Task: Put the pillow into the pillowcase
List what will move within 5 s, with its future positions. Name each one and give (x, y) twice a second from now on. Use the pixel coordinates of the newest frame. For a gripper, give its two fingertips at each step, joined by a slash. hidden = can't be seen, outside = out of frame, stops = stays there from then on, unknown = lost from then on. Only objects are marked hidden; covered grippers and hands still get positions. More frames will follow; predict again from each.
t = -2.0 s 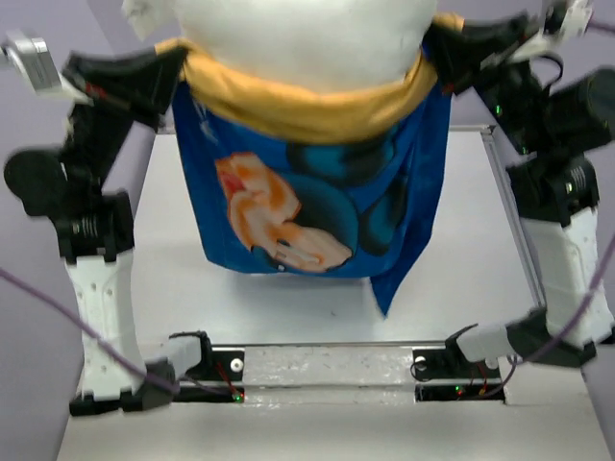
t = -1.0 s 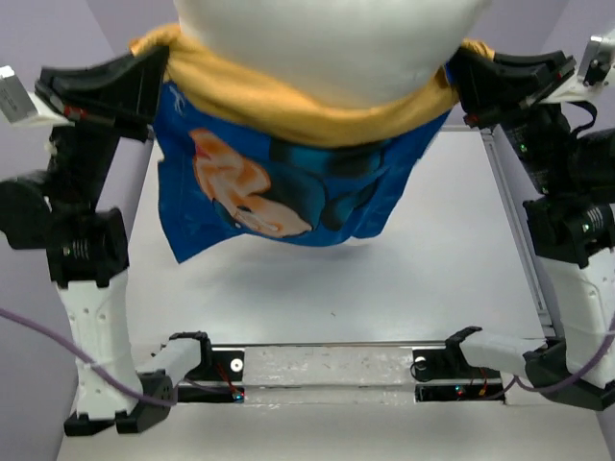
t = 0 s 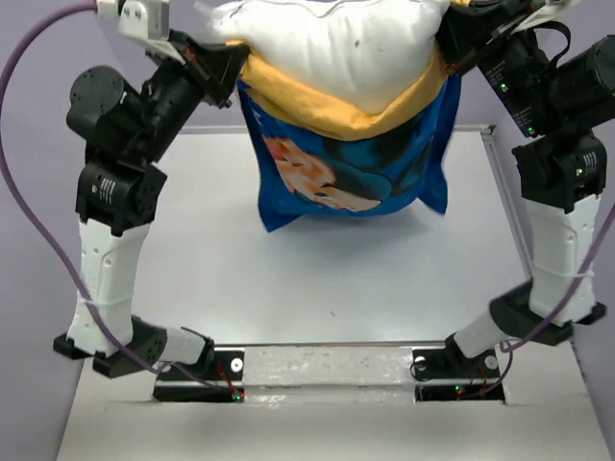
white pillow: (341, 101) (332, 101) (322, 134) (319, 114) (301, 135) (293, 133) (269, 134) (267, 163) (295, 209) (301, 219) (301, 219)
blue and yellow Mickey Mouse pillowcase: (348, 144) (327, 134) (320, 171) (317, 148) (296, 162) (293, 154) (267, 146) (260, 171) (288, 209) (293, 217) (293, 217)
robot's left gripper: (248, 42)/(248, 42) outside outside outside outside (177, 18)/(177, 18) outside (247, 212)/(258, 220) (306, 207)/(324, 228) (393, 200)/(419, 216) (403, 206)/(403, 206)
robot's right gripper: outside outside (448, 13)/(448, 13) (453, 0)/(453, 0) outside outside (326, 15)/(326, 15) (362, 114)/(362, 114) (393, 136)/(401, 143) (455, 151)/(456, 152) (453, 180)/(458, 184)

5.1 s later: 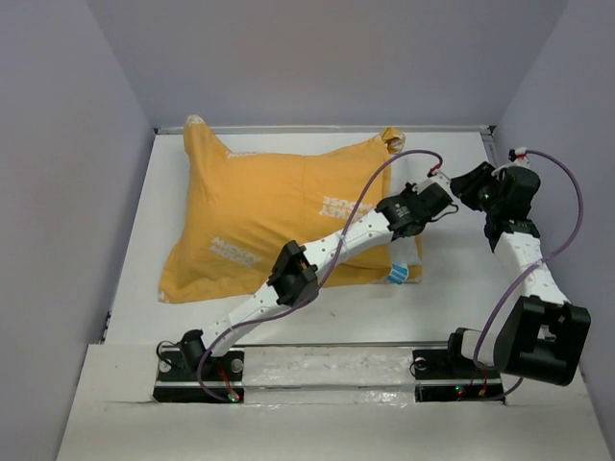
white pillow: (301, 219) (289, 216) (281, 220) (247, 234) (247, 235) (246, 231) (241, 208) (260, 184) (260, 180) stops
blue and yellow Mickey Mouse pillowcase: (293, 217) (283, 215) (275, 218) (245, 232) (245, 233) (245, 229) (245, 210) (271, 187) stops
robot's left gripper: (393, 205)/(393, 205) (370, 179)/(370, 179) (370, 184)/(388, 196) (344, 202)/(367, 215) (335, 236)/(358, 254) (340, 244)/(340, 244) (318, 198)/(318, 198) (320, 187)/(320, 187) (325, 187)/(325, 187) (328, 177)/(328, 177) (328, 174)/(328, 174)
robot's right gripper: (448, 181)/(454, 185) (419, 186)/(431, 194) (380, 203)/(380, 203) (375, 213)/(383, 213) (376, 218)/(388, 222) (369, 204)/(373, 206) (384, 216)/(384, 216) (409, 176)/(409, 176) (401, 183)/(410, 184) (356, 221)/(365, 222) (347, 217)/(353, 218)

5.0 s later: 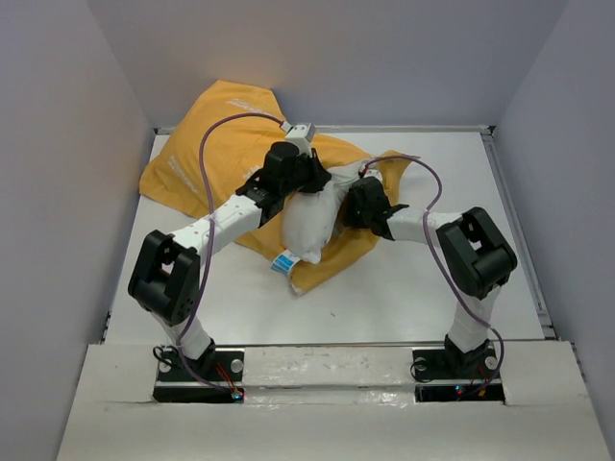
white pillow: (259, 179) (257, 175) (255, 174) (256, 194) (251, 227) (243, 256) (232, 268) (226, 266) (225, 265) (225, 265) (228, 258)
blue and yellow Mickey Mouse pillowcase: (267, 183) (265, 182) (264, 182) (267, 198) (261, 226) (252, 254) (242, 268) (236, 265) (234, 264) stops
robot's left gripper: (328, 174)/(328, 174) (321, 168)/(321, 168) (320, 161)/(320, 161) (316, 185)/(316, 185) (316, 219)/(316, 219) (322, 241)/(322, 241) (330, 249)/(330, 249) (317, 239)/(317, 239) (314, 241)/(314, 241) (314, 240)/(314, 240) (313, 223)/(313, 223)
robot's right gripper: (347, 217)/(353, 218) (361, 222)/(361, 222) (378, 231)/(378, 231) (414, 211)/(414, 211) (420, 216)/(420, 216) (408, 166)/(408, 166) (441, 123)/(441, 123) (359, 252)/(366, 251) (331, 269)/(342, 266) (334, 286)/(338, 285) (354, 283)/(354, 283)

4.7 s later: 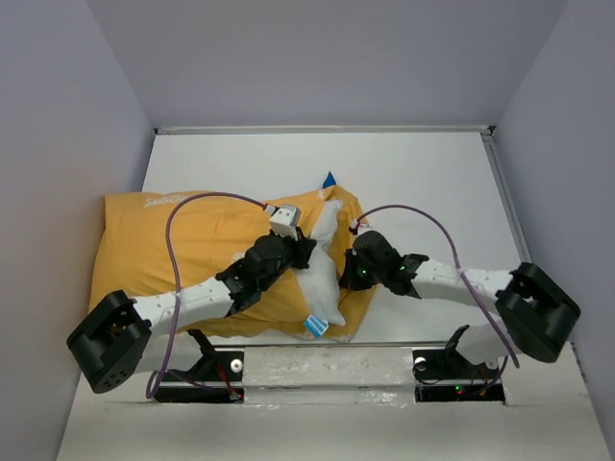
white pillow: (225, 265) (230, 253) (234, 259) (232, 265) (229, 266) (229, 266) (229, 267) (235, 259) (237, 254) stops
blue and yellow Mickey Mouse pillowcase: (234, 264) (234, 256) (243, 263) (244, 268) (240, 268) (239, 269) (238, 270) (245, 263) (246, 258) stops
robot's left gripper: (313, 239)/(313, 239) (317, 210)/(317, 210) (336, 226)/(336, 226) (321, 241)/(322, 241) (311, 219)/(324, 224) (333, 216)/(348, 223) (332, 226)/(345, 233) (338, 246)/(338, 246) (338, 232)/(353, 239) (292, 211)/(316, 216) (314, 259)/(327, 266)
robot's right gripper: (340, 284)/(340, 284) (362, 290)/(362, 290) (360, 259)/(360, 259) (324, 252)/(324, 252) (341, 282)/(356, 272) (362, 229)/(375, 228) (352, 232)/(353, 232) (385, 216)/(385, 216) (375, 216)/(375, 216) (352, 214)/(372, 210) (352, 255)/(355, 253)

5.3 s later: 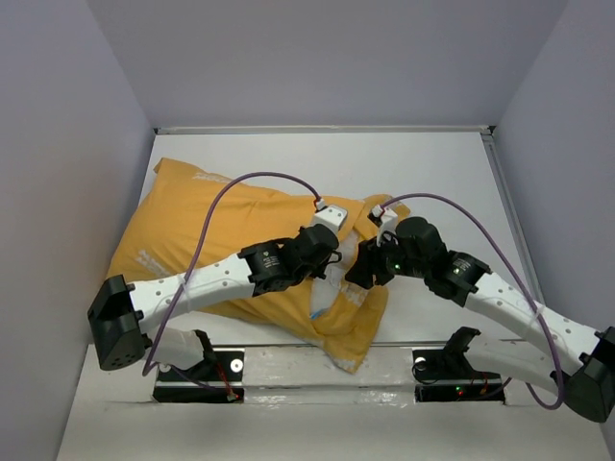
white pillow: (237, 253) (242, 253) (252, 253) (260, 255) (266, 256) (281, 257) (291, 261) (293, 261) (298, 259) (303, 254) (301, 233)
blue and yellow Mickey Mouse pillowcase: (250, 257) (257, 256) (266, 257) (273, 258) (280, 258) (293, 260) (301, 263) (302, 263) (307, 261) (313, 258) (308, 236)
robot's left gripper: (322, 256)/(322, 256) (339, 243)/(339, 243) (346, 250)/(346, 250) (329, 228)/(329, 228) (350, 228)/(350, 228) (369, 219)/(374, 223) (390, 210)/(394, 211) (360, 168)/(367, 170) (281, 224)/(296, 225) (235, 249)/(260, 243) (256, 219)/(278, 212)
robot's right gripper: (344, 278)/(355, 271) (345, 271)/(345, 271) (358, 262)/(358, 262) (329, 234)/(329, 234) (310, 244)/(310, 244) (358, 240)/(388, 237) (399, 228)/(403, 227) (361, 255)/(378, 250) (388, 211)/(388, 211) (383, 211)/(413, 209) (378, 248)/(378, 248)

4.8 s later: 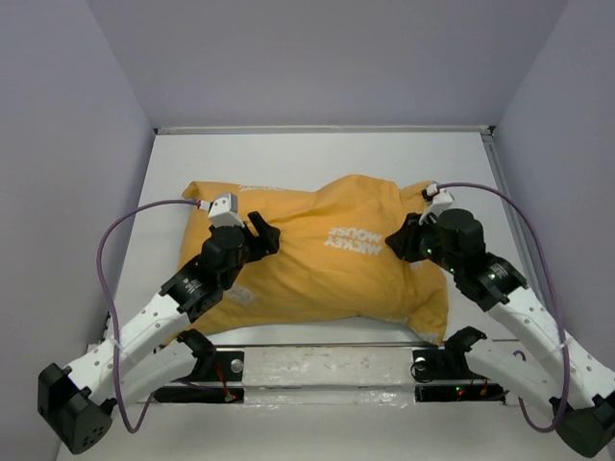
white pillow: (302, 253) (300, 204) (296, 200) (296, 200) (296, 200) (298, 203) (283, 285) (293, 229) (289, 229) stops
blue and yellow Mickey Mouse pillowcase: (311, 256) (304, 206) (301, 201) (301, 201) (300, 201) (301, 205) (288, 281) (293, 233) (290, 232) stops
robot's left gripper: (253, 235)/(277, 229) (252, 184)/(272, 176) (200, 213)/(222, 203) (214, 271)/(230, 253) (216, 246)/(225, 235) (202, 211)/(202, 211) (156, 213)/(156, 213) (223, 160)/(249, 146) (200, 139)/(232, 134) (88, 227)/(137, 257) (181, 178)/(215, 168)
robot's right gripper: (386, 238)/(389, 238) (369, 190)/(369, 190) (382, 199)/(405, 199) (386, 239)/(409, 246) (384, 222)/(386, 222) (392, 217)/(392, 217) (420, 231)/(420, 231) (377, 159)/(393, 171) (378, 130)/(392, 128) (472, 249)/(496, 210) (388, 175)/(414, 170)

